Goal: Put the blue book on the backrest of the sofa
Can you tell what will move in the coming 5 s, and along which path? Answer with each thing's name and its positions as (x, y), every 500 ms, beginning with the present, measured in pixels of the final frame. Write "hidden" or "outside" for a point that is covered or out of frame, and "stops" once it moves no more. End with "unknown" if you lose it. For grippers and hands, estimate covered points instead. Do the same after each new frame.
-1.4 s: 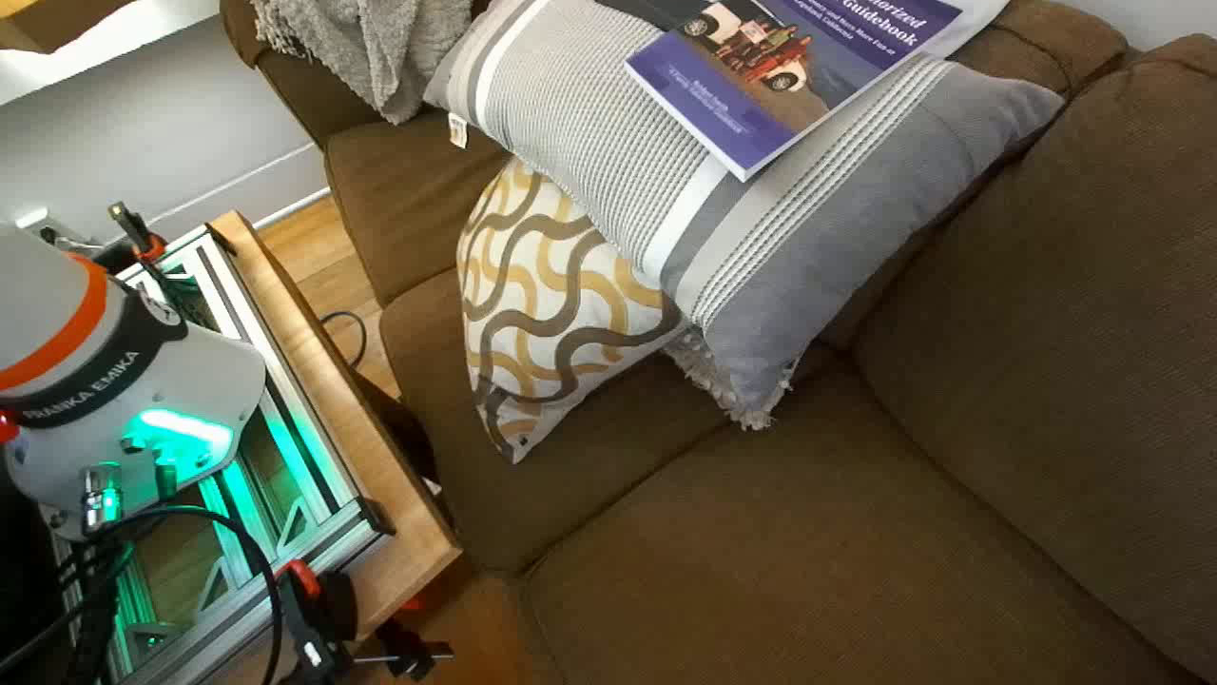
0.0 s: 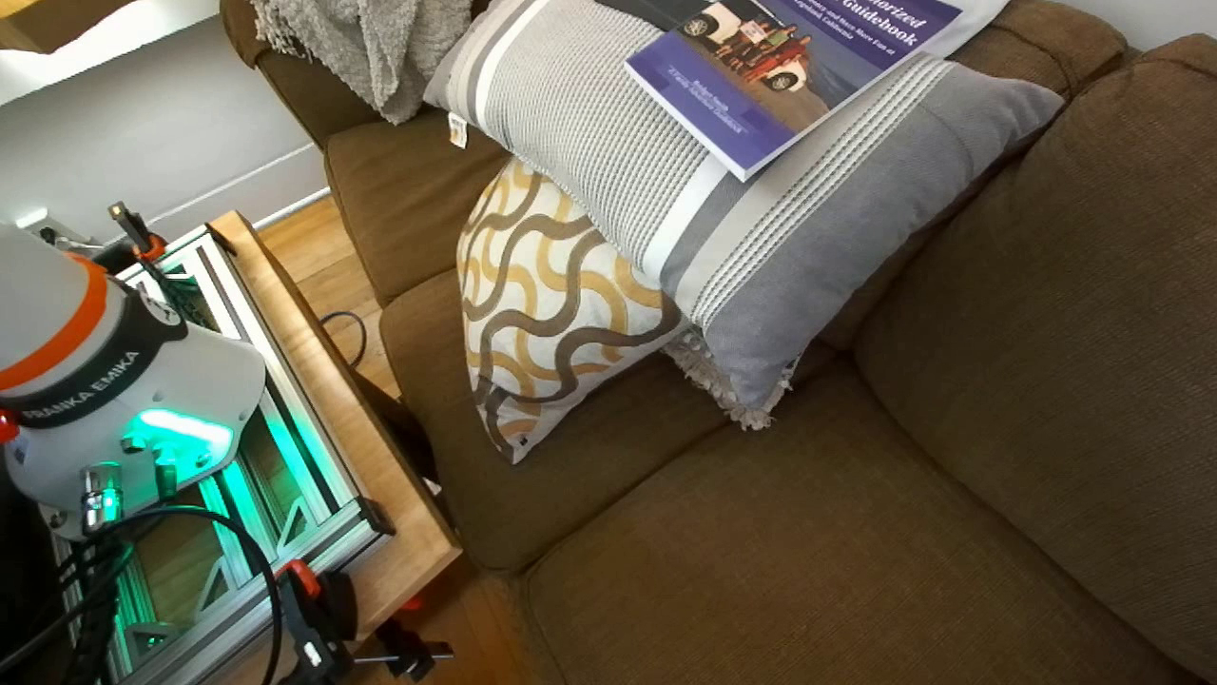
blue book: (795, 42) (795, 42) (795, 42) (795, 42) (795, 42) (795, 42) (802, 50) (808, 45) (808, 14) hidden hidden

